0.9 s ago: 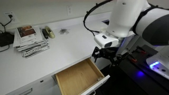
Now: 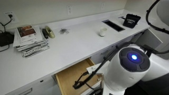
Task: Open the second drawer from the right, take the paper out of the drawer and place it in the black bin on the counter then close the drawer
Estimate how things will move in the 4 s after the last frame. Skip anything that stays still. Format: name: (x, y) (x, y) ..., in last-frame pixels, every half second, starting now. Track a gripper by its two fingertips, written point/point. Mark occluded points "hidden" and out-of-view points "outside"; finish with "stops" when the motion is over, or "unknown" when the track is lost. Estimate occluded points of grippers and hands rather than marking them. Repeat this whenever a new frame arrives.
wooden drawer with white front: (79, 79) (79, 79) (79, 79) (79, 79) (76, 75) (72, 68) (69, 63) (67, 60) (67, 59)
gripper: (101, 93)/(102, 92) outside outside (91, 93)/(91, 93) (86, 89)/(86, 89) (82, 79)/(82, 79) (81, 73)/(81, 73) (80, 69)/(80, 69) (80, 69)/(80, 69)

